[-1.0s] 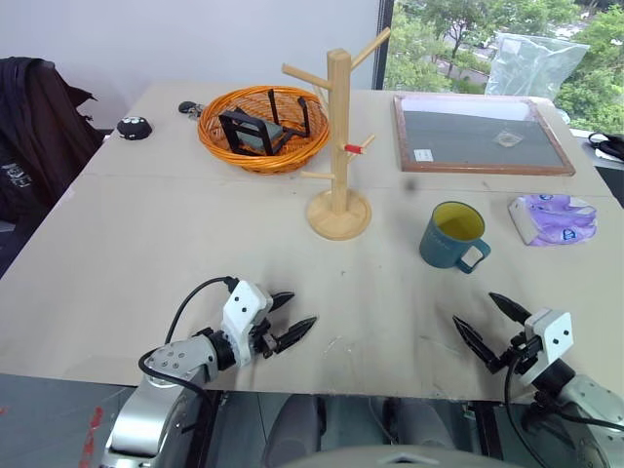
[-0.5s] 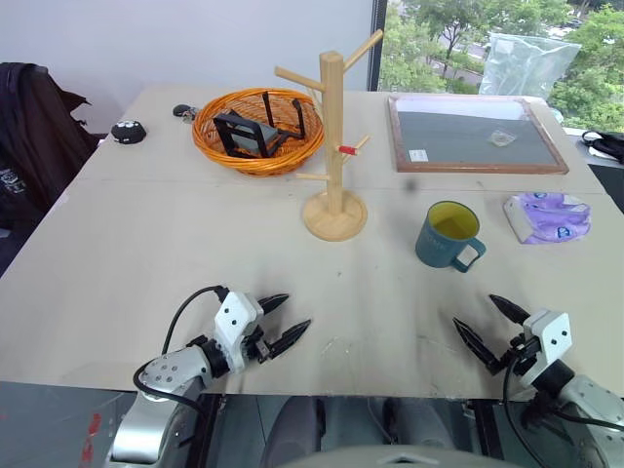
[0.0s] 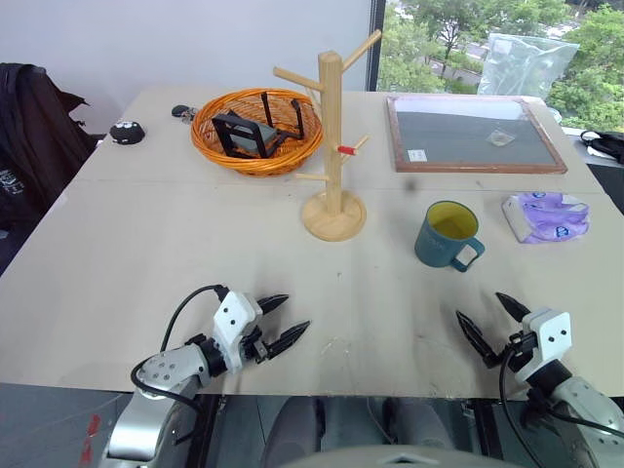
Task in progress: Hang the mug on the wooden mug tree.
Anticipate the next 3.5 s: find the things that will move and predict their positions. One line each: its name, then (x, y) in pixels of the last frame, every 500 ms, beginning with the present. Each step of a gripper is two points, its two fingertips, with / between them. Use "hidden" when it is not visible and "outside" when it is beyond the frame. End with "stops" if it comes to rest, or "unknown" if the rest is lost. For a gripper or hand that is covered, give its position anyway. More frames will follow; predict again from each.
teal mug with yellow interior: (449, 235) (449, 235) (452, 235) (447, 238) (422, 215) (371, 183) (356, 184) (342, 185)
left gripper: (290, 295)/(311, 321) (331, 255)/(342, 295) (342, 224)/(355, 267) (346, 219)/(359, 262) (315, 194)/(337, 227) (258, 188)/(285, 212) (250, 186)/(278, 210) (241, 185)/(271, 208)
right gripper: (456, 310)/(495, 292) (454, 259)/(500, 257) (471, 256)/(484, 255) (466, 248)/(475, 244) (445, 205)/(450, 197) (394, 163)/(397, 153) (373, 166)/(384, 156) (353, 169)/(371, 158)

